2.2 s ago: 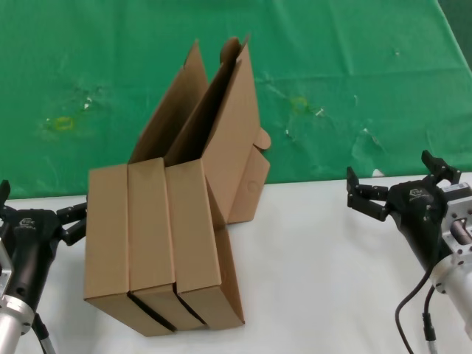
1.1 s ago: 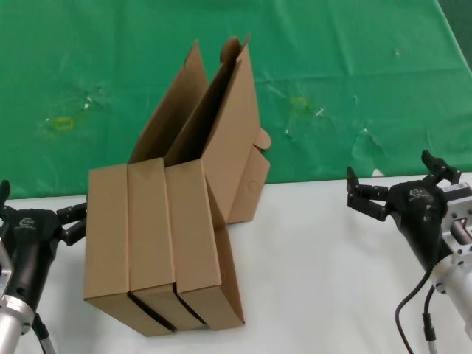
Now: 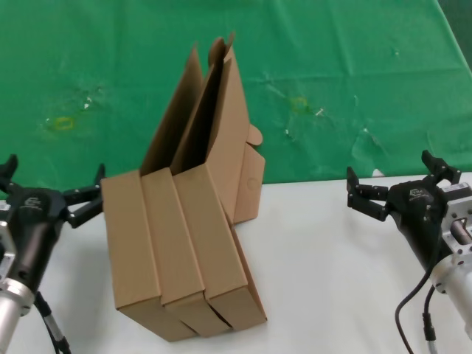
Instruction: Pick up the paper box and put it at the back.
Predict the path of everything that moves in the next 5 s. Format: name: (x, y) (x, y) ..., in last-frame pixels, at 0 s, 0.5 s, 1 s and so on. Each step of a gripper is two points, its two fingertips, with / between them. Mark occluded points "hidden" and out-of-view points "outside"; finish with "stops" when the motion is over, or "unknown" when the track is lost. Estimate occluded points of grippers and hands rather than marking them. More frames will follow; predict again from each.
brown cardboard box with open lid: (220, 198) (220, 198) (220, 198) (220, 198) (220, 198) (220, 198) (220, 198) (220, 198) (220, 198) (222, 197) (236, 195)
robot's left gripper: (10, 161)/(96, 166) outside/(79, 168) outside/(78, 168) (3, 166)/(73, 164) (19, 160)/(61, 159) (33, 158)/(49, 157) (38, 157)/(44, 157) stops
robot's right gripper: (350, 171)/(422, 155) (350, 171)/(422, 155) (350, 171)/(422, 155) (312, 209)/(375, 171) (297, 281)/(330, 207) outside/(281, 270) outside/(263, 274) (250, 344)/(253, 274) (246, 327)/(247, 285) (245, 316)/(245, 303) (253, 310)/(253, 303)

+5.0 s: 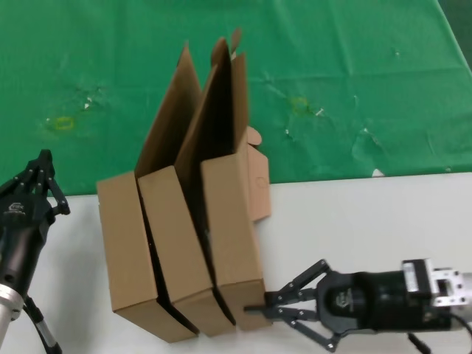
brown cardboard box with open lid: (236, 195) (289, 147) (342, 98) (395, 50) (397, 53) (397, 58) (394, 67) (390, 76) (388, 80) stops
robot's left gripper: (38, 157)/(44, 157) (38, 157)/(44, 157) (38, 157)/(44, 157) (38, 157)/(44, 157) (38, 157)/(44, 157) (38, 157)/(44, 157) (38, 157)/(44, 157) (38, 157)/(45, 157) (27, 159)/(54, 158) (13, 162)/(65, 161) outside/(76, 166)
robot's right gripper: (253, 310)/(253, 303) (326, 221)/(327, 215) (411, 129)/(411, 124) (413, 115)/(411, 111) (404, 118)/(403, 114) (402, 125)/(402, 121) (405, 125)/(404, 120) (406, 129)/(404, 116) (408, 138)/(404, 105) (412, 146)/(405, 94) (414, 150)/(406, 88)

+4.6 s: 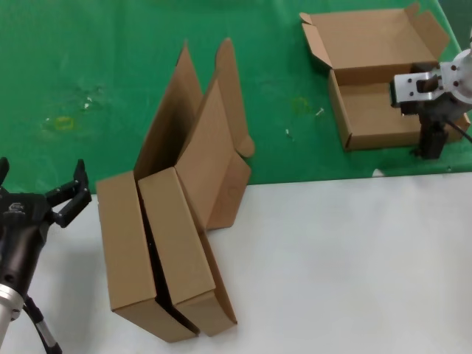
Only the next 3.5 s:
robot's left gripper: (9, 163)/(68, 162) outside/(77, 167) outside/(79, 168) outside/(80, 170) outside/(82, 173) outside/(84, 176) (0, 181)/(85, 179) (2, 184)/(87, 182)
robot's right gripper: (413, 148)/(405, 92) (414, 150)/(406, 88) (413, 151)/(405, 88) (353, 166)/(353, 104) (294, 179)/(311, 120) (272, 180)/(309, 128) (289, 175)/(345, 136) (340, 171)/(410, 151)

